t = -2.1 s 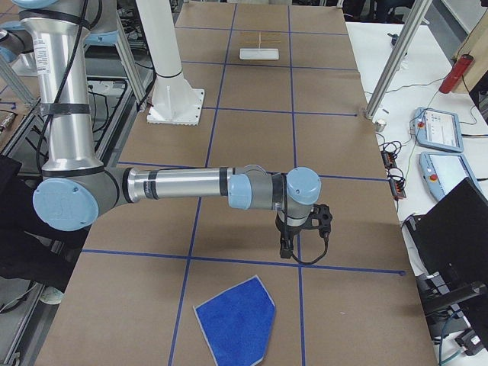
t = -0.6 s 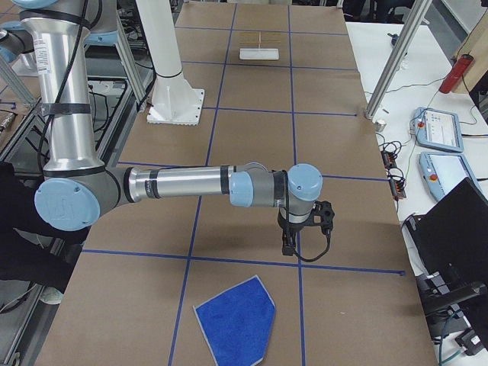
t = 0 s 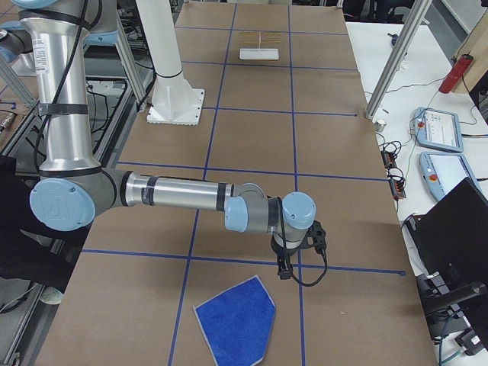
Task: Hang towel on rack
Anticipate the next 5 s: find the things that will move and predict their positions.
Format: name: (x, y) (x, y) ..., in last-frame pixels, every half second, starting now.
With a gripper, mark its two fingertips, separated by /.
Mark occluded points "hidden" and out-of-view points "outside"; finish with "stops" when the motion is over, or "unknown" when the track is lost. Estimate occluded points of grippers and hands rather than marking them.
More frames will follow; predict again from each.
blue towel: (237, 323) (237, 323) (237, 323) (237, 323) (237, 323) (237, 323) (237, 323) (249, 323) (264, 324) (296, 298) (325, 235)
left gripper: (285, 279)/(284, 272) (281, 293)/(281, 285) (276, 307)/(277, 298) (272, 313)/(273, 305) (268, 316)/(269, 308) (267, 316)/(268, 309) (266, 315)/(266, 311) (276, 313)/(277, 309) (291, 311)/(292, 307) (317, 278)/(317, 274) (336, 212)/(336, 209)

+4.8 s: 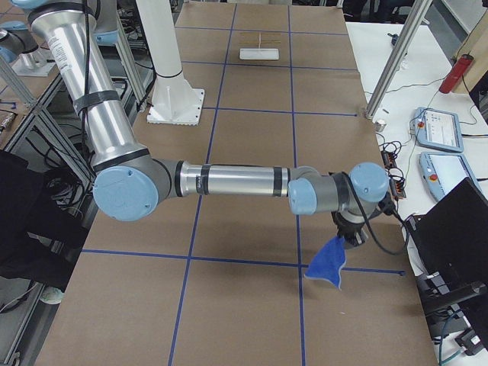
blue towel: (328, 263) (319, 187) (310, 113) (299, 104) (288, 96) (277, 88) (276, 87) (276, 87) (276, 85) (276, 78) (273, 65)
left gripper: (340, 238)/(340, 235) (328, 167)/(329, 164) (316, 97)/(318, 94) (303, 89)/(304, 87) (289, 82)/(291, 80) (276, 74)/(277, 72) (274, 73)/(276, 72) (274, 74)/(277, 71) (272, 80)/(278, 77) (270, 93)/(281, 93) (272, 107)/(283, 106)
right gripper: outside outside outside outside outside (288, 64)/(299, 66) (287, 67)/(296, 71) (287, 70)/(292, 73) (287, 68)/(289, 69) (283, 57)/(286, 59) (278, 43)/(281, 45)

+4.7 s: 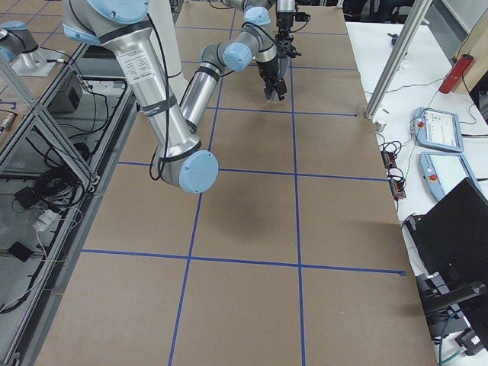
blue towel: (276, 76) (272, 59) (268, 41) (264, 31) (260, 31) (258, 34) (258, 39) stops
left gripper: (269, 98)/(281, 99) (274, 111)/(283, 110) (279, 123)/(286, 120) (281, 130)/(286, 126) (280, 130)/(285, 125) (281, 146)/(286, 141) (282, 167)/(287, 163) (283, 193)/(287, 189) (283, 224)/(286, 219) (283, 254)/(284, 249) (284, 270)/(284, 264)
right gripper: (282, 53)/(284, 55) (276, 38)/(278, 39) (270, 22)/(272, 23) (265, 14)/(268, 14) (262, 14)/(264, 14) (263, 14)/(265, 15) (267, 14)/(268, 16) (268, 14)/(270, 17) outside outside outside

